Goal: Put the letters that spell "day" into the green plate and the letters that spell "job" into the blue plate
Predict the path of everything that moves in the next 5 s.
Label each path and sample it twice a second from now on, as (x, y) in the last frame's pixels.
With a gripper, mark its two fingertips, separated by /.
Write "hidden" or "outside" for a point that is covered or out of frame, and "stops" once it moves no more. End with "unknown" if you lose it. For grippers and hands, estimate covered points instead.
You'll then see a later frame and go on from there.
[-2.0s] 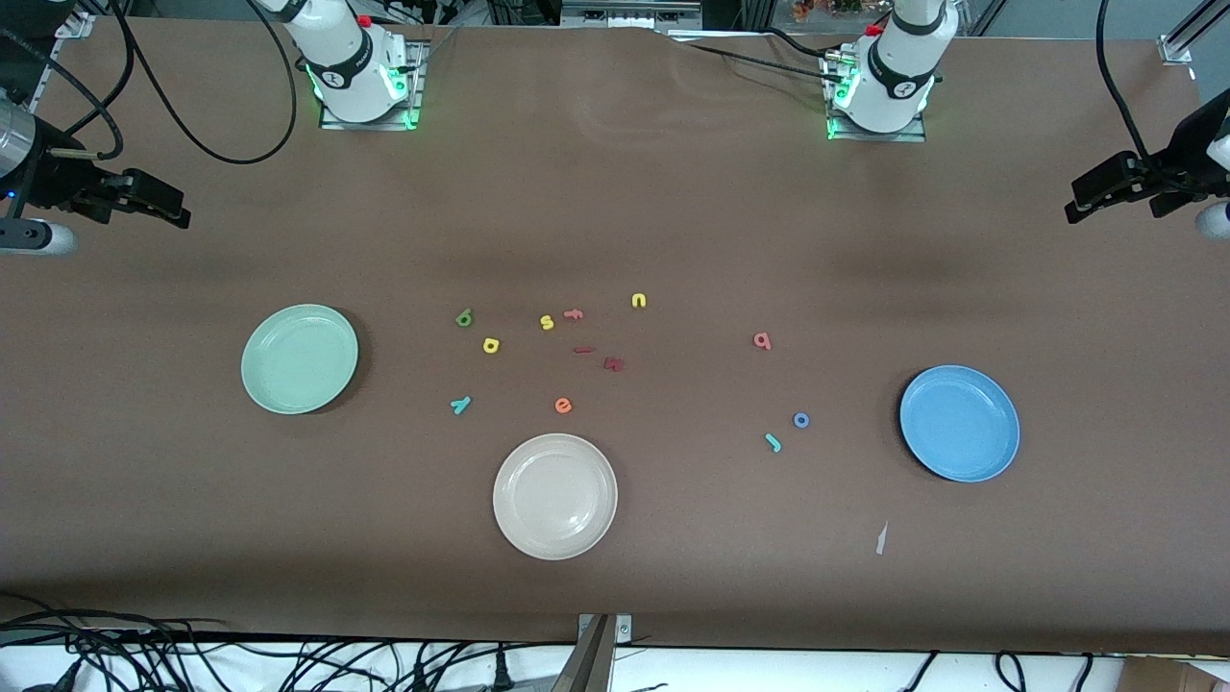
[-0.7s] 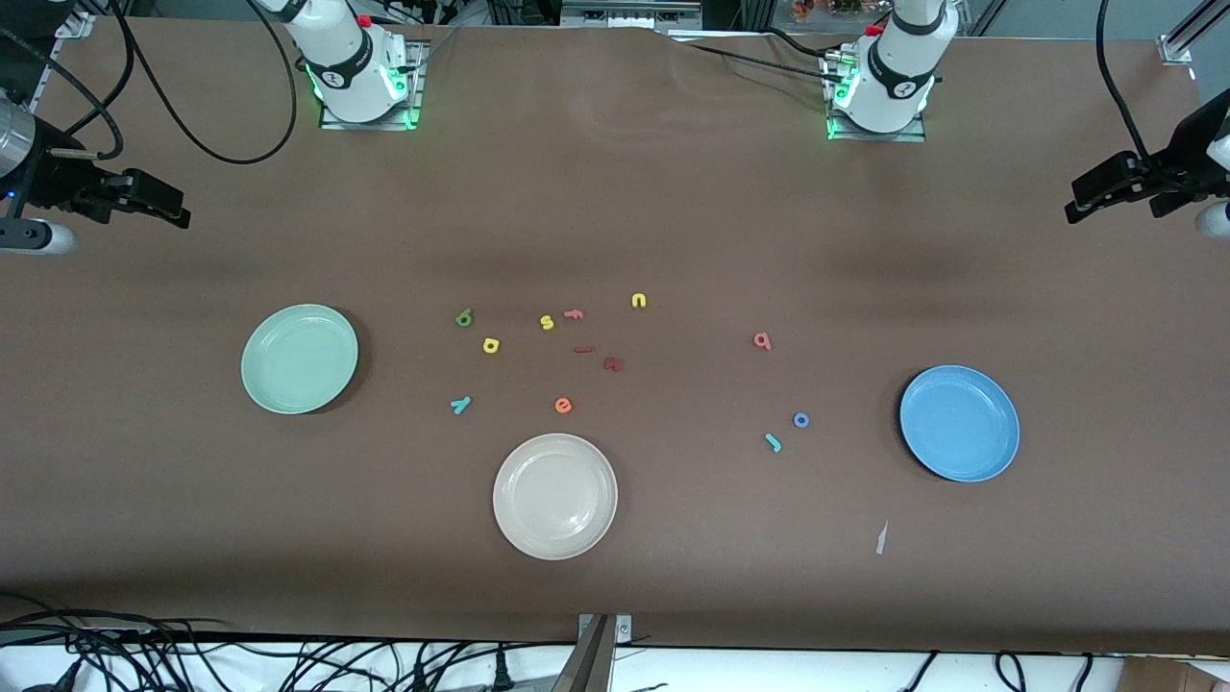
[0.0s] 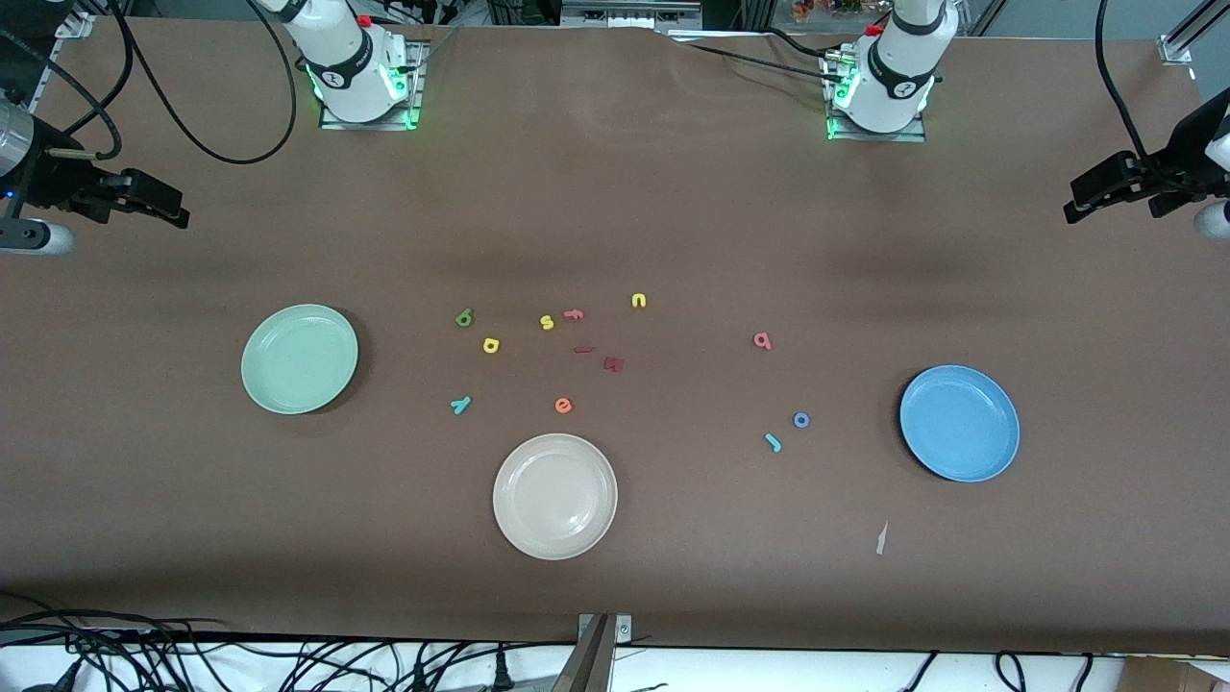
robot's right gripper: (112, 217)/(184, 222) (112, 217)/(184, 222) (111, 217)/(183, 222) (111, 217)/(182, 222) (111, 217)/(183, 222) (111, 217)/(183, 221) (111, 216)/(183, 221) (111, 215)/(183, 220) (111, 215)/(183, 220) (112, 216)/(183, 221) (193, 278)/(260, 278)

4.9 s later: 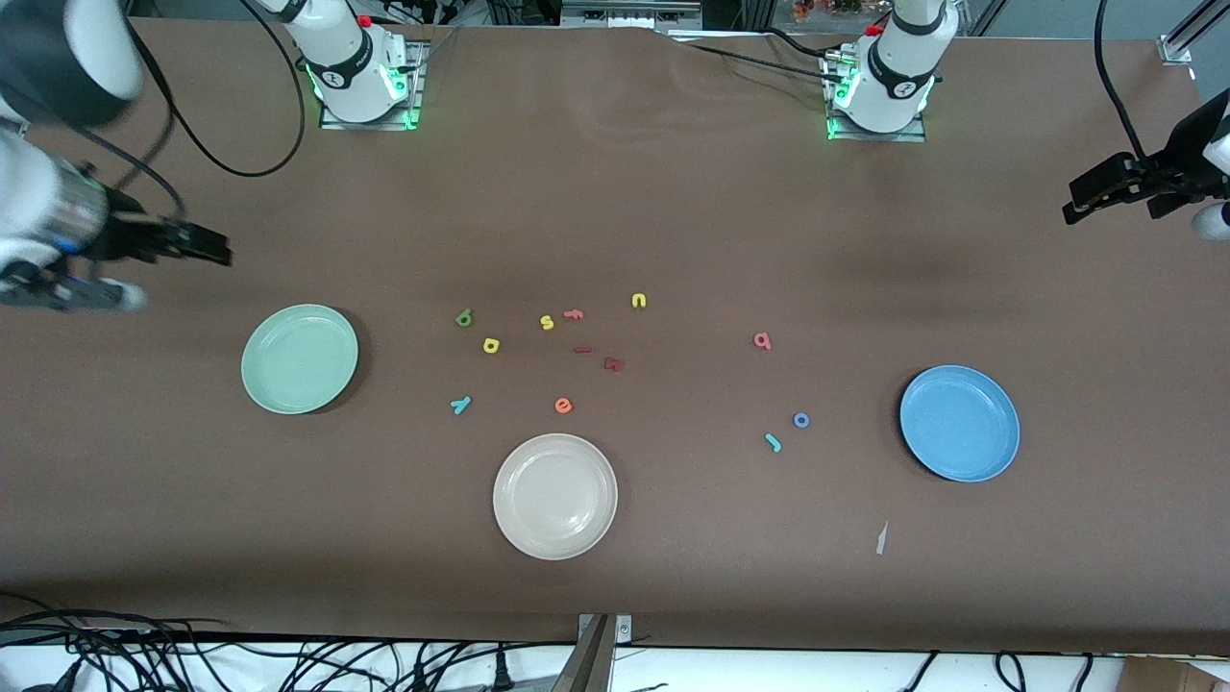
robot's left gripper: (1068, 216)/(1146, 211) (1067, 216)/(1145, 211) (1067, 216)/(1145, 211) (1049, 227)/(1124, 223) (985, 263)/(1052, 263) (877, 318)/(935, 320) (796, 340)/(849, 339) (742, 341)/(791, 338) (734, 338)/(780, 335) (744, 336)/(772, 334) (752, 336)/(766, 335)
robot's right gripper: (162, 259)/(230, 261) (235, 312)/(299, 309) (340, 334)/(397, 345) (418, 333)/(472, 341) (463, 345)/(513, 350) (474, 342)/(521, 346) (478, 344)/(513, 346) (479, 345)/(505, 347) (483, 346)/(497, 347) (432, 338)/(448, 340) (347, 351)/(363, 352)

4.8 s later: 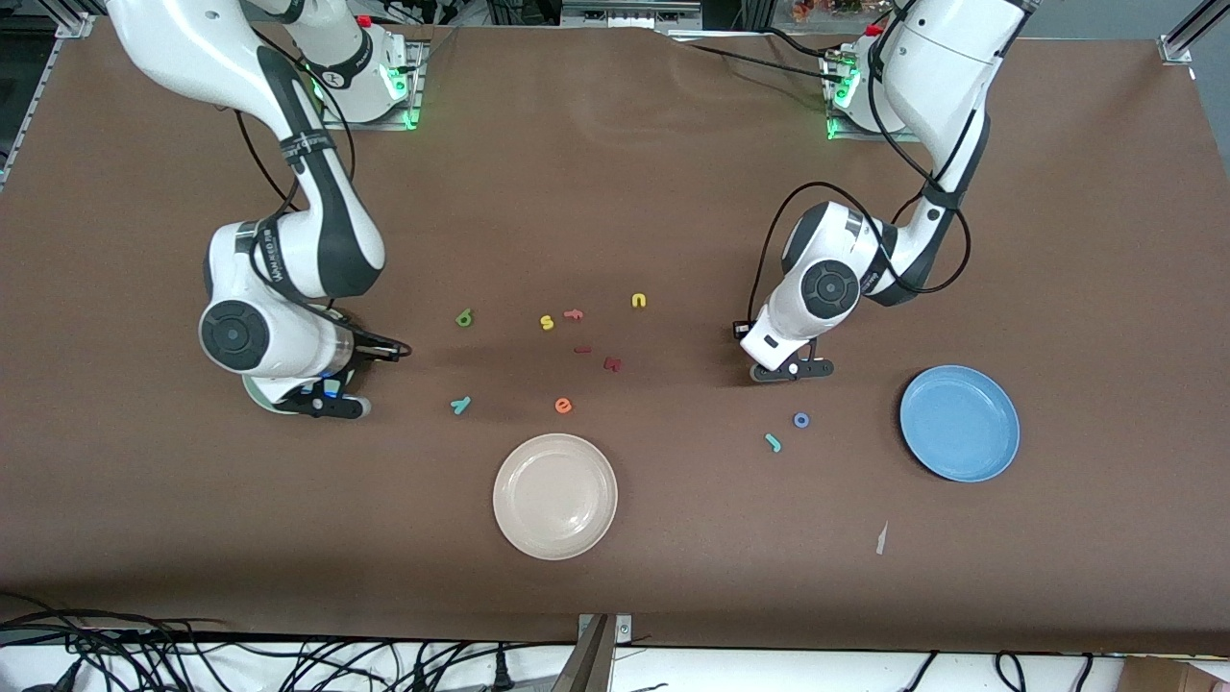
green letter a: (463, 317) (463, 317) (463, 317) (463, 317) hidden hidden hidden (463, 317) (463, 317) (463, 317) (414, 329)
red letter b: hidden hidden hidden (976, 365) (971, 376) (963, 389) stops
robot's left gripper: (752, 336)/(767, 335) (774, 348)/(789, 347) (898, 352)/(913, 353) (967, 346)/(983, 348) (964, 377)/(980, 379) (956, 381)/(985, 386) (904, 383)/(932, 388) (834, 388)/(859, 391) (795, 408)/(821, 411) stops
robot's right gripper: (369, 350)/(385, 352) (321, 355)/(336, 355) (304, 349)/(322, 347) (298, 332)/(349, 333) (396, 317)/(445, 328) (436, 307)/(480, 321) (436, 310)/(475, 325) (451, 309)/(481, 321) (458, 313)/(474, 320) (461, 315)/(473, 319) (417, 324)/(429, 328)

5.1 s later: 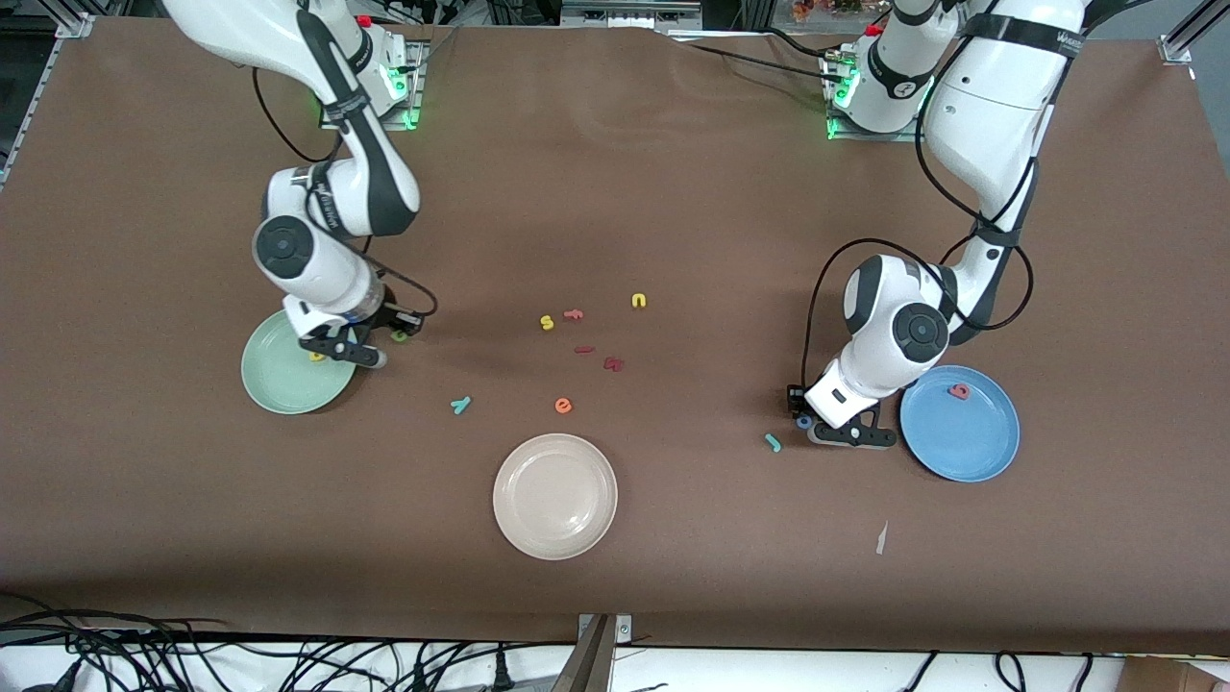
green letter a: (400, 333) (331, 350) hidden hidden hidden hidden (327, 367) stops
blue letter o: (803, 421) (813, 422) (873, 414) (933, 406) (946, 403) (938, 402) stops
robot's left gripper: (794, 413)/(817, 415) (797, 414)/(814, 416) (811, 423)/(824, 424) (933, 403)/(947, 406) (925, 394)/(949, 400) (856, 403)/(880, 408) (790, 445)/(814, 447) (762, 450)/(785, 450) stops
robot's right gripper: (395, 328)/(407, 331) (321, 345)/(335, 346) (289, 353)/(334, 354) (342, 351)/(391, 361) (394, 357)/(437, 380) (413, 371)/(449, 402) (443, 381)/(473, 417) (447, 380)/(474, 414) (454, 391)/(469, 409) stops

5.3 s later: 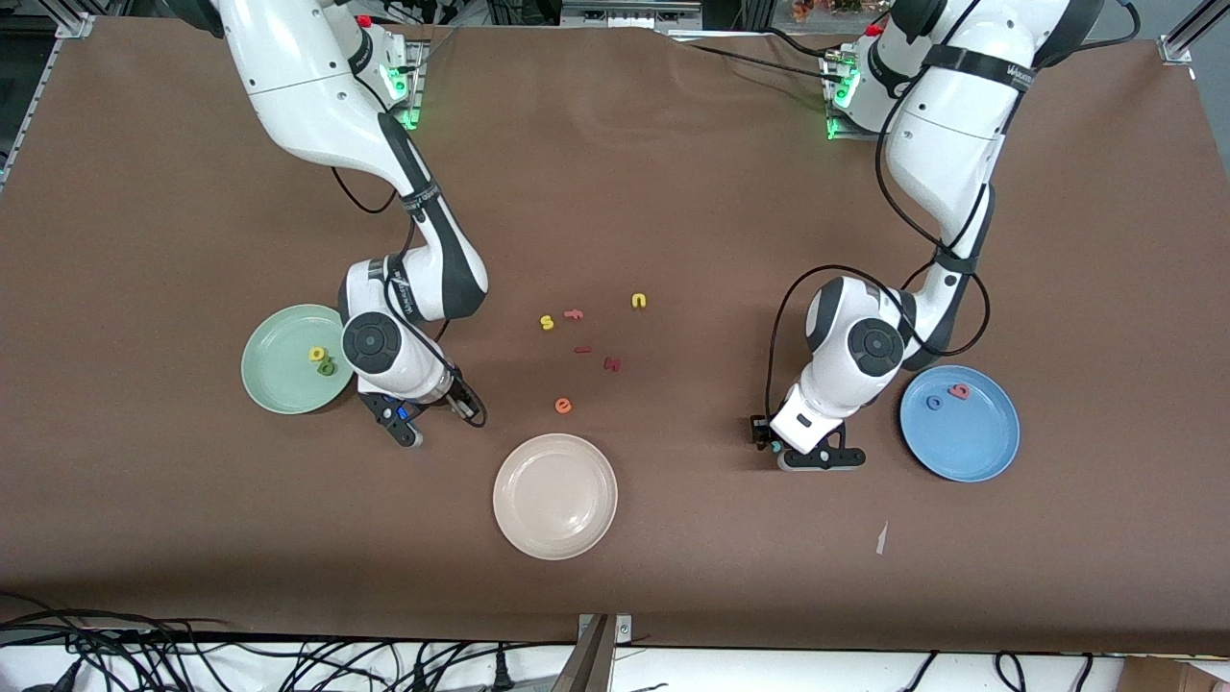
teal letter j: (775, 444) hidden hidden hidden hidden (922, 398) stops
robot's left gripper: (759, 443)/(783, 443) (760, 441)/(776, 441) (766, 440)/(773, 440) (824, 434)/(830, 434) (940, 401)/(946, 403) (919, 392)/(955, 401) (946, 350)/(1003, 363) (1031, 274)/(1102, 288) (1118, 176)/(1203, 175) (1060, 226)/(1137, 210) (1086, 236)/(1163, 217)
robot's right gripper: (460, 396)/(465, 401) (404, 379)/(410, 383) (347, 366)/(354, 369) (313, 357)/(321, 358) (286, 347)/(325, 350) (283, 333)/(340, 334) (289, 325)/(350, 323) (273, 319)/(339, 314) (264, 320)/(333, 308) (155, 273)/(228, 270) (104, 229)/(179, 230)

